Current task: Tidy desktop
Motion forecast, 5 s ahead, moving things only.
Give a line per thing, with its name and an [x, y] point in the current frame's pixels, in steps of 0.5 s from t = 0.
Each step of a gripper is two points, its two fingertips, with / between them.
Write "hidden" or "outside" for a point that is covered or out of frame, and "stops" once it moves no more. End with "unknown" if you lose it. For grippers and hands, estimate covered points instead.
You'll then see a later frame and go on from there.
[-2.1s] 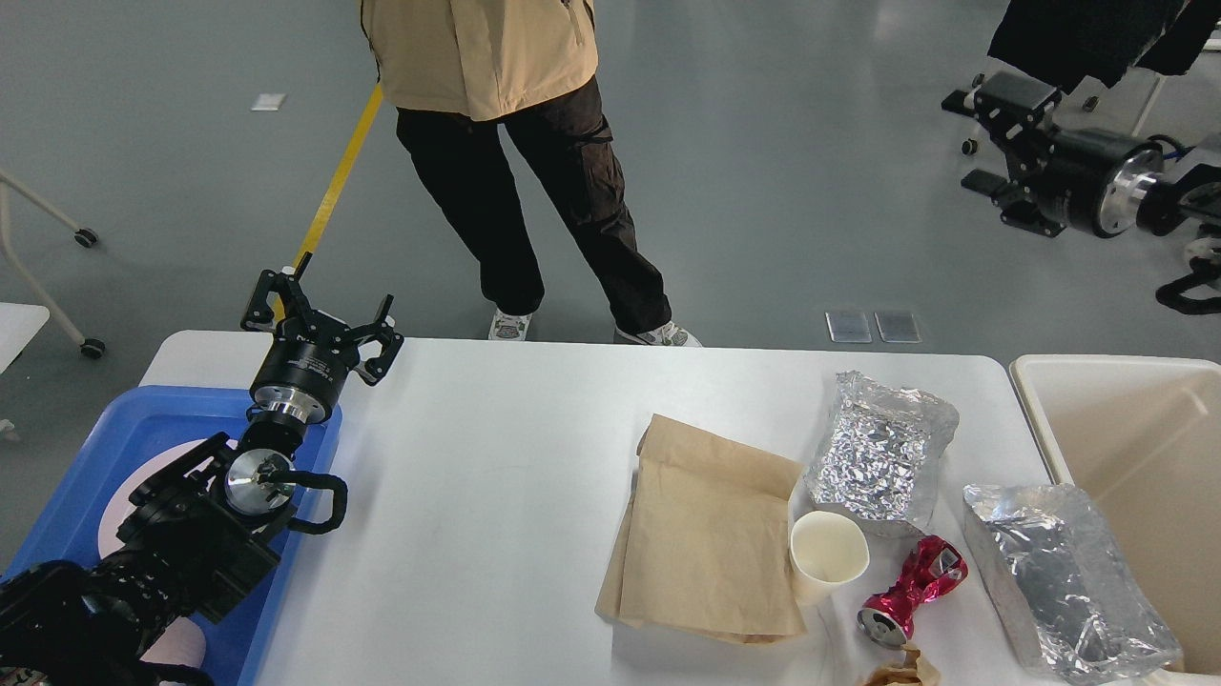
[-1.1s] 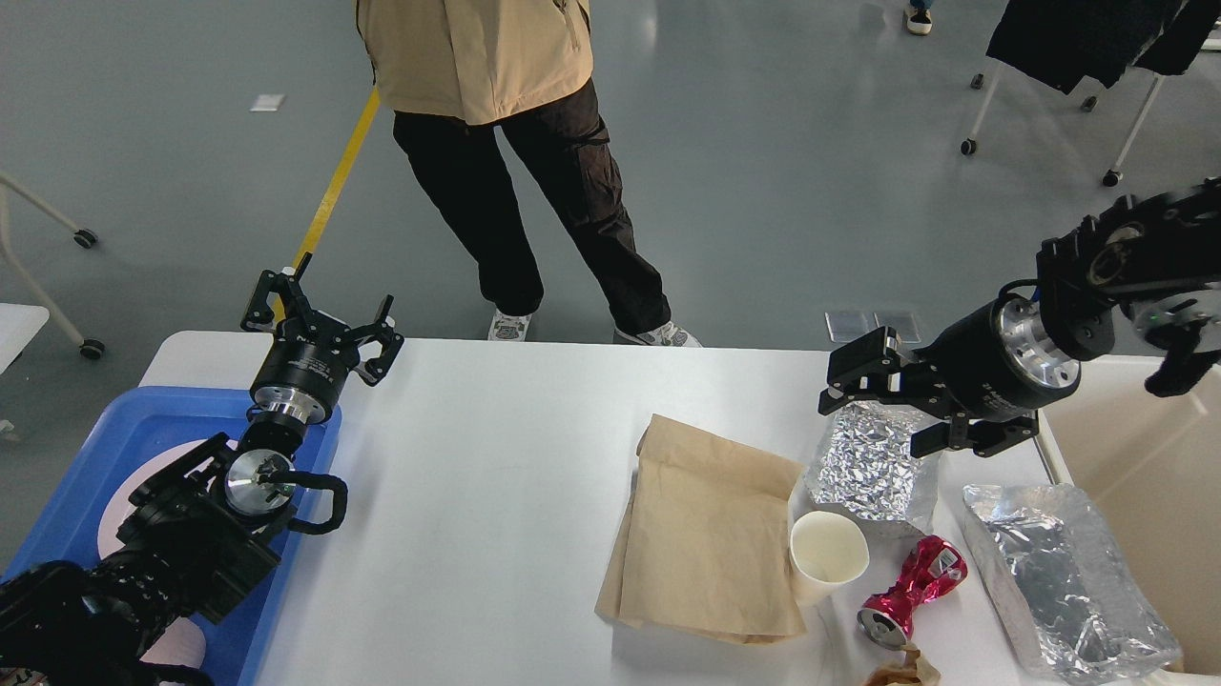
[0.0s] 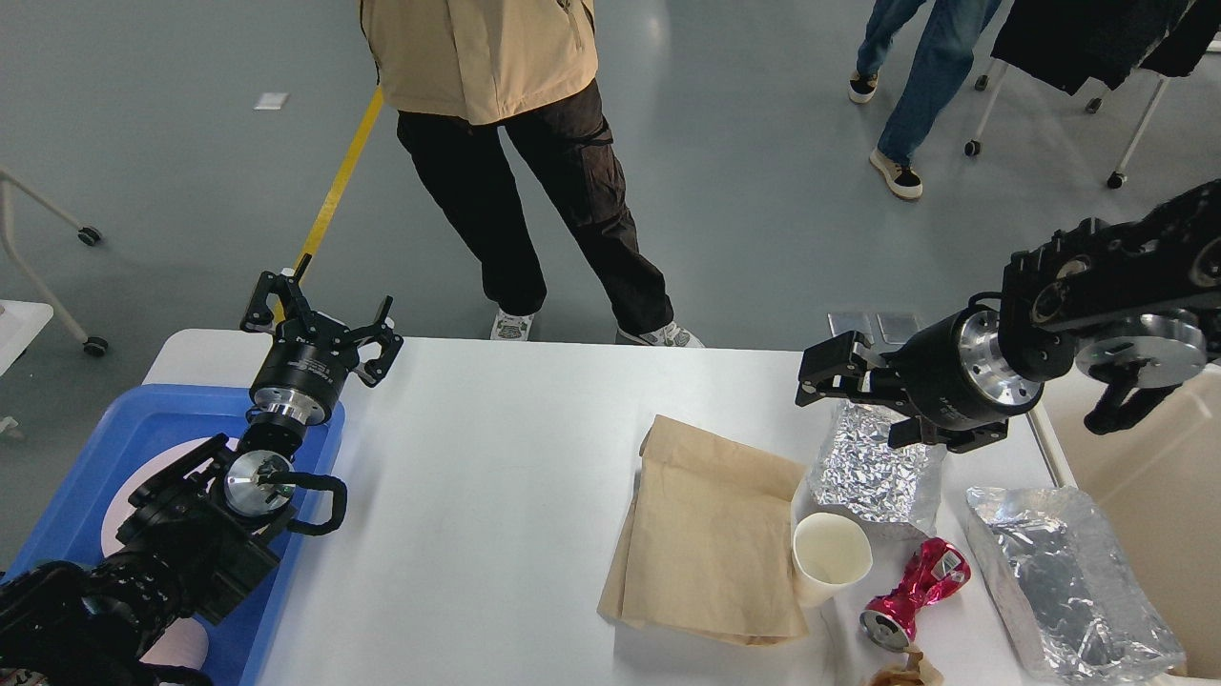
flat brown paper bag: [708, 534] [708, 534] [708, 534] [708, 534] [707, 534] [698, 540] [665, 546] [684, 522] [704, 526] [714, 524] [764, 447]
robot's right gripper: [792, 396]/[876, 433] [762, 465]/[845, 491] [709, 475]/[793, 486] [744, 456]/[821, 465] [755, 492]/[829, 504] [731, 513]/[803, 529] [692, 519]/[748, 540] [732, 494]/[732, 494] [736, 496]/[736, 496] [750, 491]/[750, 491] [785, 394]/[785, 394]

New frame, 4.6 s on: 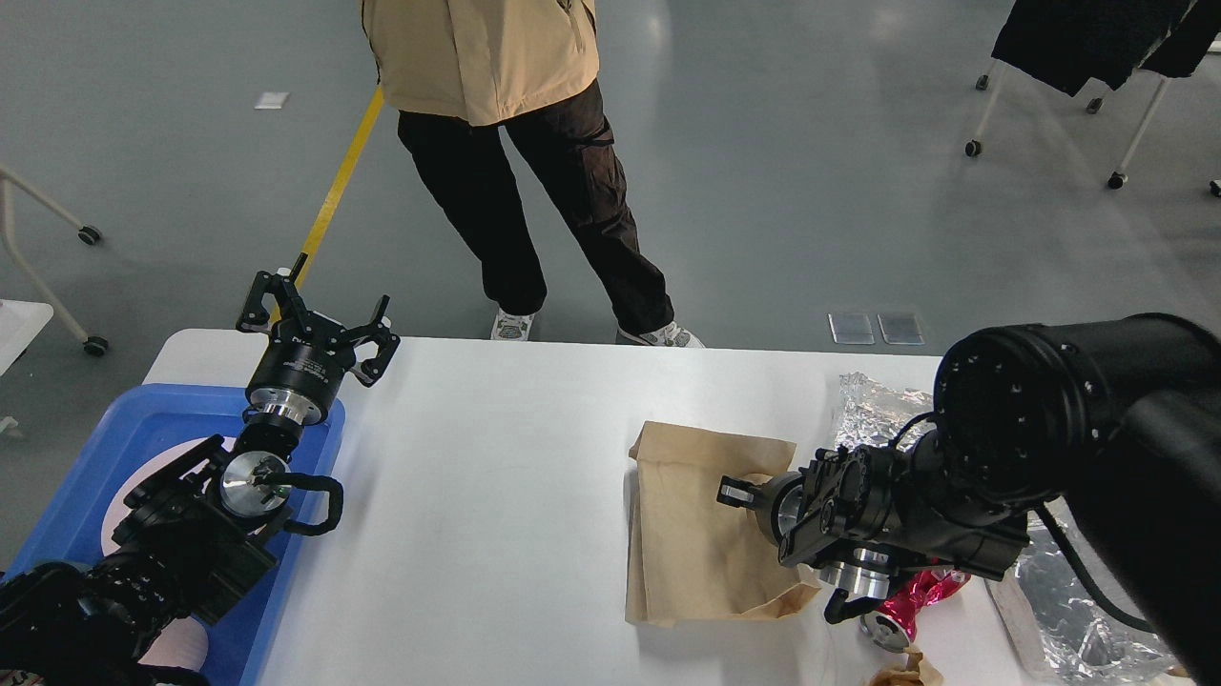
flat brown paper bag: [715, 524] [770, 437] [806, 346] [1138, 347] [1198, 443] [1156, 549] stops
robot's right gripper: [755, 490]/[755, 490] [782, 375]/[782, 375] [828, 279]/[828, 279] [1183, 277]/[1183, 277] outside outside [1125, 250]/[1208, 287] [859, 386]/[949, 406] [989, 524]/[1080, 550] [1000, 571]/[1085, 587] [1005, 592]/[1028, 596]

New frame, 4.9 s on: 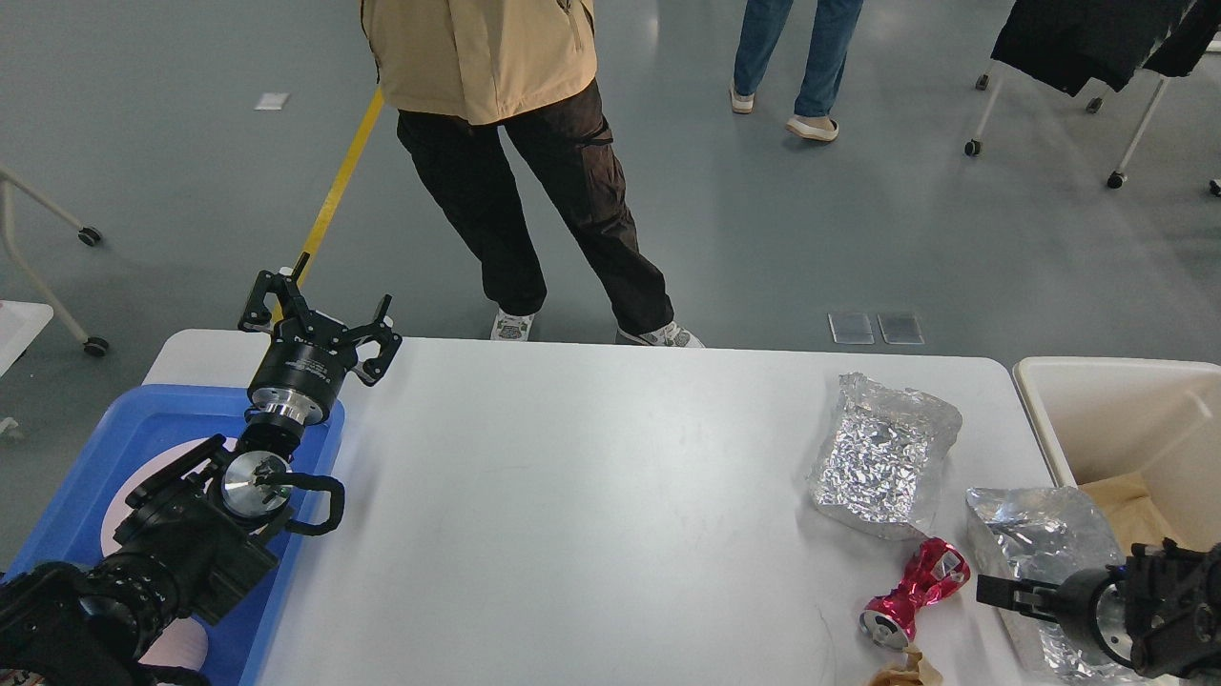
smooth silver foil bag: [1065, 581] [1091, 572] [1131, 560] [1144, 549] [1149, 462] [1088, 357] [1061, 354] hidden [1150, 591] [1142, 589] [1133, 566]
robot's right gripper: [990, 575]/[1060, 590] [1037, 597]/[1037, 597] [1061, 573]/[1061, 573] [1067, 557]/[1067, 557] [1081, 475]/[1081, 475] [874, 325]/[874, 325] [1064, 382]/[1064, 382] outside [1149, 471]/outside [1107, 360]/[1187, 398] [894, 331]/[972, 366]

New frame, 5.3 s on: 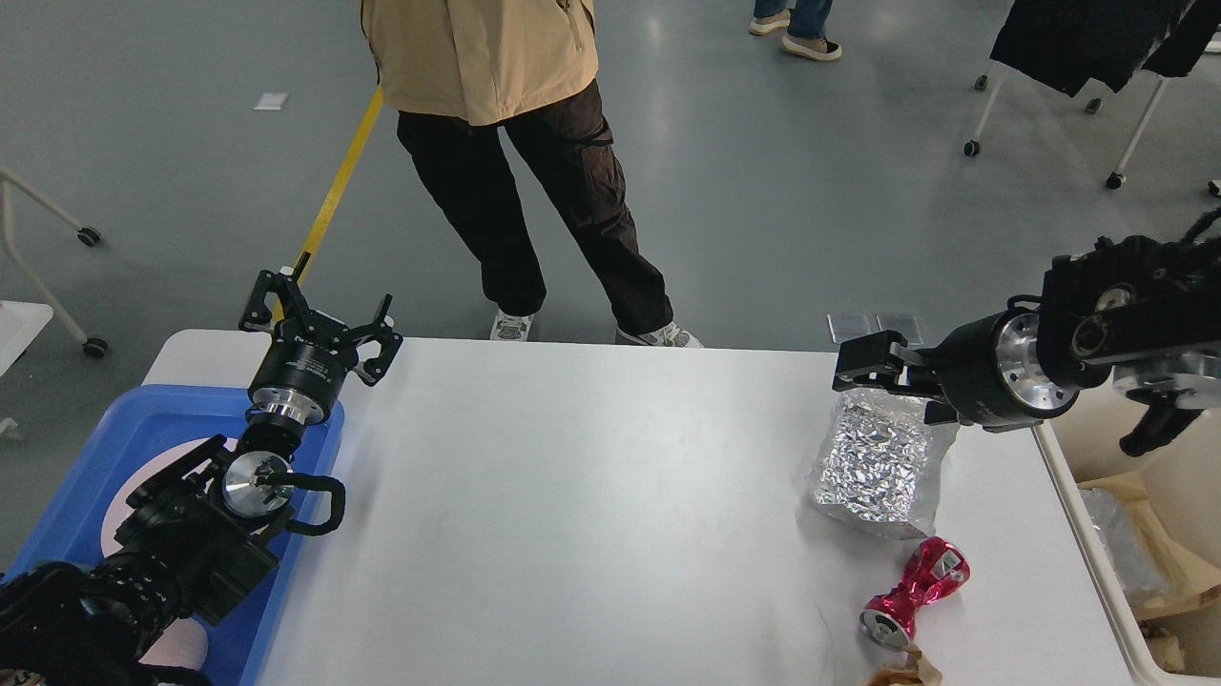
crinkled aluminium foil: [885, 455] [885, 455] [885, 455] [878, 451] [865, 442] [886, 389] [915, 333] [972, 366] hidden hidden [1206, 557]
robot's right gripper: [827, 378]/[910, 408] [857, 418]/[930, 440] [778, 431]/[842, 451] [810, 473]/[810, 473] [813, 471]/[813, 471] [838, 442]/[838, 442] [856, 348]/[856, 348] [901, 382]/[901, 382] outside [1199, 476]/[1199, 476] [1146, 473]/outside

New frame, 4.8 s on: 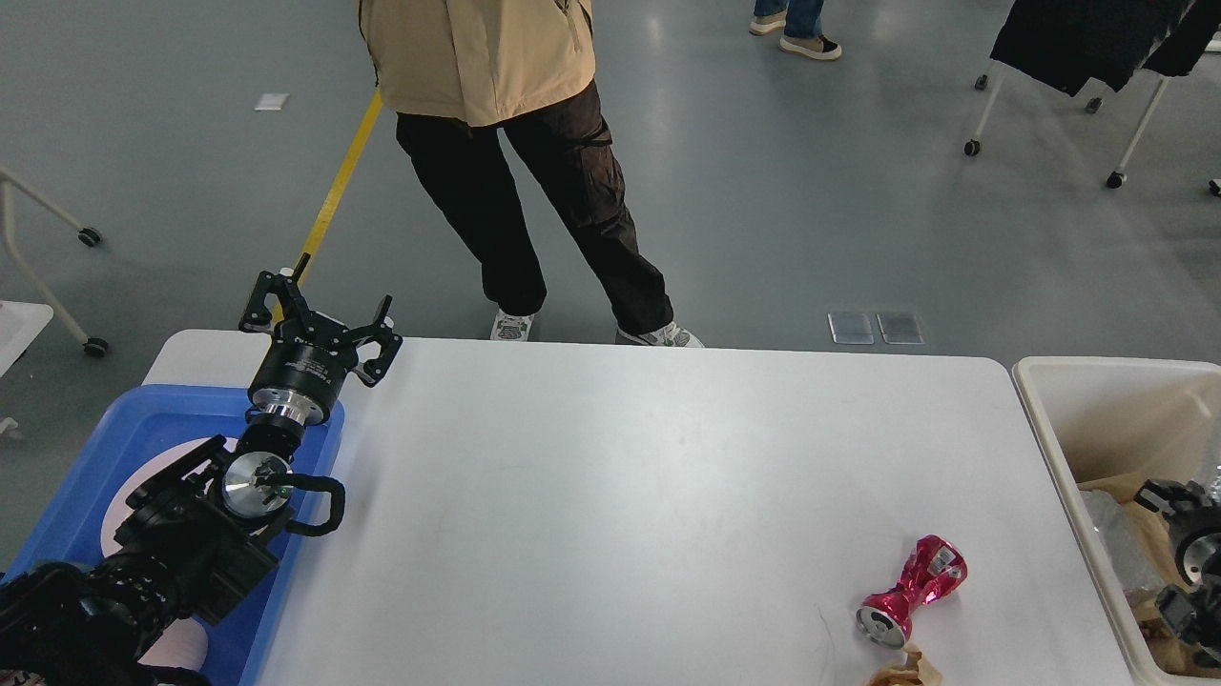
crinkled aluminium foil: [1219, 524] [1191, 593] [1174, 618] stops
crushed red can: [916, 593] [916, 593] [916, 593] [916, 593] [916, 593] [916, 593] [916, 593] [915, 593] [914, 588] [916, 576] [951, 490]
robot's right gripper: [1159, 469]/outside [1131, 465]/[1214, 506] [1068, 325]/[1136, 367] [860, 379]/[931, 411] [963, 430]/[1038, 464] [930, 490]/[1003, 525] [913, 534]/[986, 568] [889, 563]/[956, 593] [916, 583]/[916, 583] [911, 566]/[911, 566] [898, 364]/[898, 364]

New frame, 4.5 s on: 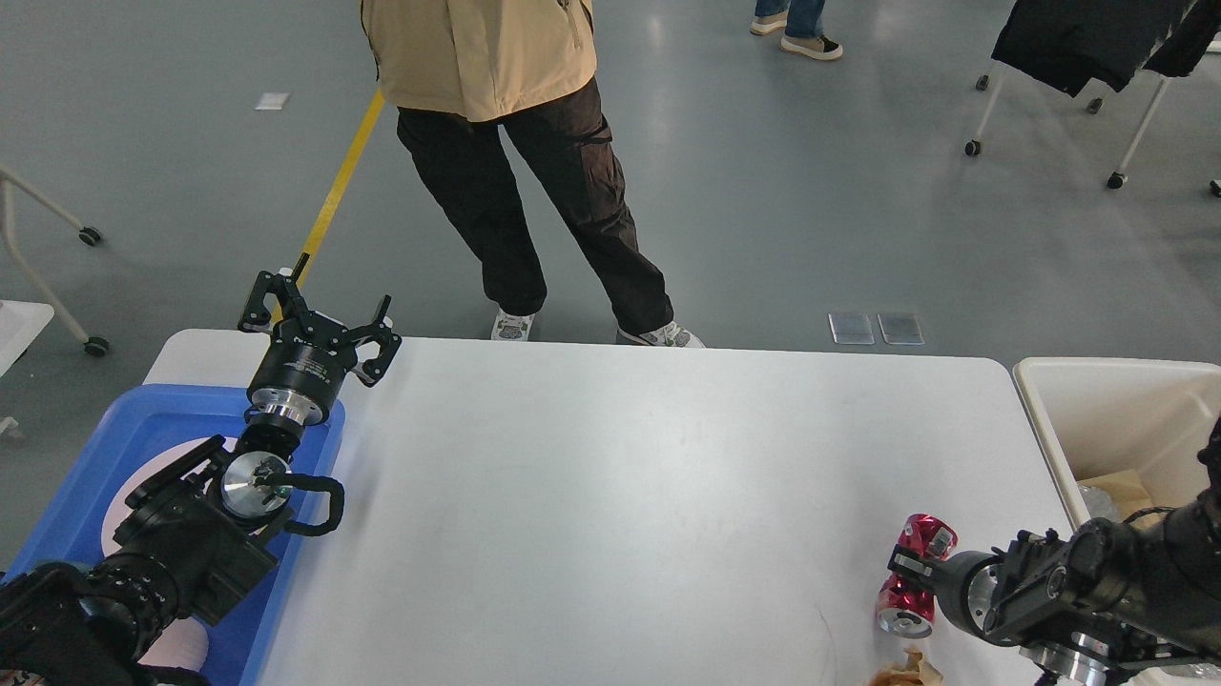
crushed red can: [916, 575] [952, 488] [989, 400] [1078, 449] [1101, 528] stops
crumpled brown paper: [906, 684] [906, 684] [906, 684] [906, 684] [906, 684] [906, 684] [906, 684] [905, 684] [899, 684] [852, 679] [840, 638]
robot's right gripper: [912, 566]/[912, 566] [890, 353]/[890, 353] [912, 359]/[912, 359] [1183, 426]/[1183, 426] [1144, 446]/outside [1115, 392]/[1191, 432] [955, 322]/[1021, 370] [941, 501]/[1018, 552] [932, 676]/outside outside [850, 673]/[850, 673]

